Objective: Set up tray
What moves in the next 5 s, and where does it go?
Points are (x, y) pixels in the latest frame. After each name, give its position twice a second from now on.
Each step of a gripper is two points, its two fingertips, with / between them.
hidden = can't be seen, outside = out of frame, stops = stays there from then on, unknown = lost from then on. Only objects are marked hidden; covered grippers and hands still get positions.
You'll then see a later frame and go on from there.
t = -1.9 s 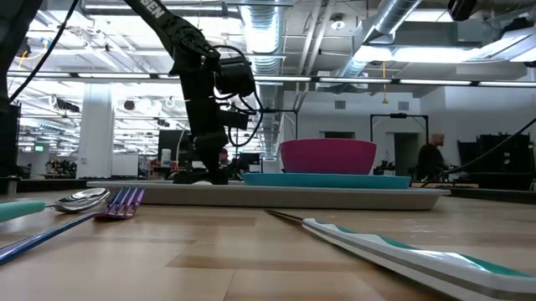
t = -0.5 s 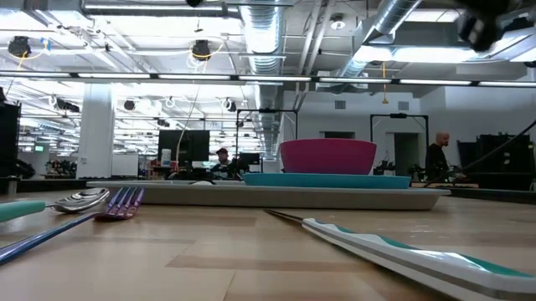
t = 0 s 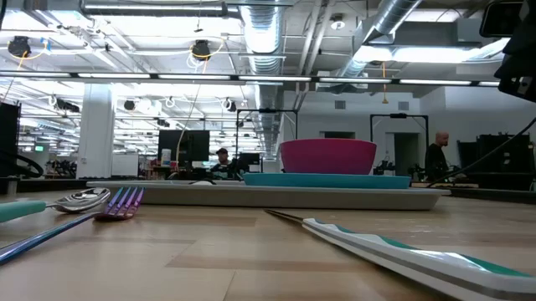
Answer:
iridescent metal fork: (72, 224) (72, 224) (72, 224) (72, 224) (74, 224) (82, 221) (92, 210) (109, 169) (137, 86) (150, 120) (164, 153)
robot's left gripper: outside (166, 68)/(184, 58) (121, 84)/(149, 73) (75, 172)/(110, 164) (52, 240)/(93, 235) (69, 238)/(92, 235) (88, 235)/(90, 235) (119, 175)/(119, 175) (176, 65)/(176, 65) (173, 107)/(173, 107) (172, 152)/(172, 152)
robot's right gripper: (508, 55)/(501, 76) (488, 74)/(486, 92) (485, 85)/(483, 101) (489, 94)/(487, 109) (489, 93)/(487, 109) (489, 94)/(486, 109) (489, 95)/(486, 109) (489, 95)/(486, 109) (490, 95)/(487, 109) (492, 98)/(489, 112) (493, 102)/(492, 116)

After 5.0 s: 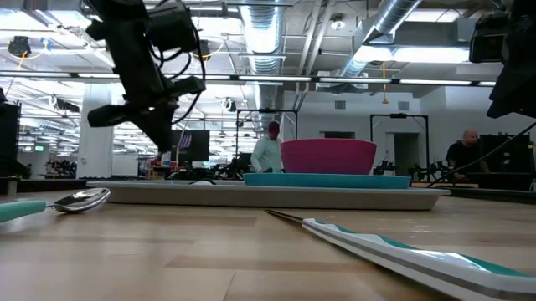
iridescent metal fork: (164, 153) (166, 167) (168, 181) (169, 187) stops
spoon with mint green handle: (50, 206) (50, 206) (50, 206) (50, 206) (50, 206) (50, 206) (50, 206) (51, 206) (52, 206) (56, 206) (60, 195)
robot's left gripper: (172, 152)/(172, 152) (176, 179)/(176, 179) (175, 188)/(177, 188) (174, 181)/(182, 179) (196, 78)/(203, 73) outside (71, 117)/(92, 112) outside/(5, 140) outside/(39, 164) outside/(2, 267) outside

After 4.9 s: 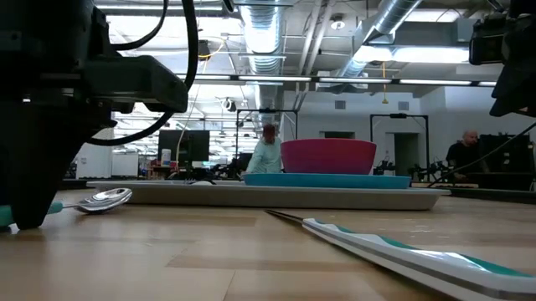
spoon with mint green handle: (60, 207) (60, 162) (178, 53) (175, 91) (182, 149) (188, 180) (180, 185) stops
robot's left gripper: outside (16, 194)/(27, 195) (182, 55)/(188, 54) (184, 99)/(188, 97) (187, 153)/(190, 151) (191, 186)/(195, 185) (185, 188)/(200, 184) (202, 151)/(214, 148) (279, 30)/(291, 16) outside (332, 70)/(368, 42)

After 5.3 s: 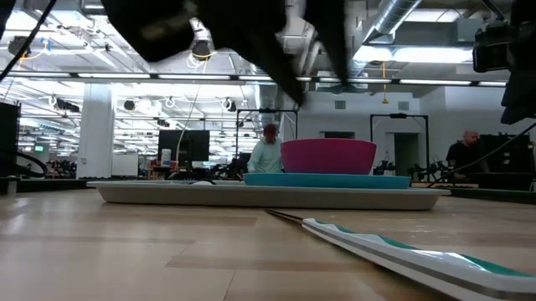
knife with white and teal handle: (406, 258) (406, 258) (406, 258) (407, 258) (408, 258) (407, 258) (391, 261) (338, 258) (283, 256) (224, 255) (200, 255)
robot's left gripper: (309, 101)/(345, 85) (339, 195)/(379, 179) (312, 206)/(353, 193) (325, 262)/(373, 247) (329, 270)/(375, 255) (334, 266)/(374, 251) (352, 260)/(359, 257) (336, 265)/(339, 264) (266, 201)/(268, 201) (238, 150)/(238, 150) (225, 150)/(242, 148)

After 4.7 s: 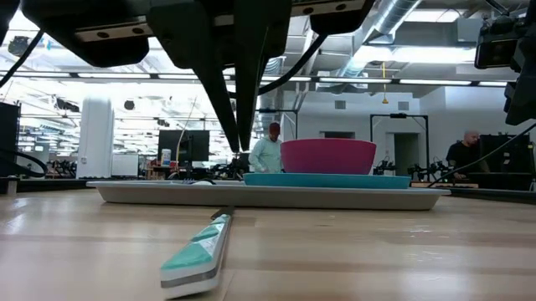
knife with white and teal handle: (200, 255) (200, 255) (200, 255) (199, 255) (168, 227) (116, 173) (194, 110) (210, 99) (206, 127) (199, 173) (199, 181)
robot's left gripper: (243, 148)/(244, 148) (198, 156)/(240, 152) (182, 220)/(248, 213) (184, 290)/(250, 284) (202, 285)/(209, 285) (186, 188)/(193, 188) (207, 99)/(212, 99) (243, 114)/(245, 114) (213, 120)/(215, 120) (203, 178)/(205, 178) (209, 177)/(211, 177)

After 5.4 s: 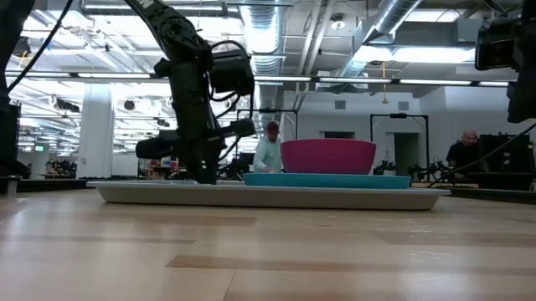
robot's left gripper: (211, 192)/(213, 192) (207, 193)/(211, 192) (210, 190)/(221, 187) (246, 154)/(257, 150) (288, 63)/(296, 56) outside outside outside outside outside outside
robot's right gripper: (517, 106)/(514, 121) (516, 105)/(513, 120) (513, 102)/(509, 118) outside outside outside outside (509, 31)/(480, 46) stops

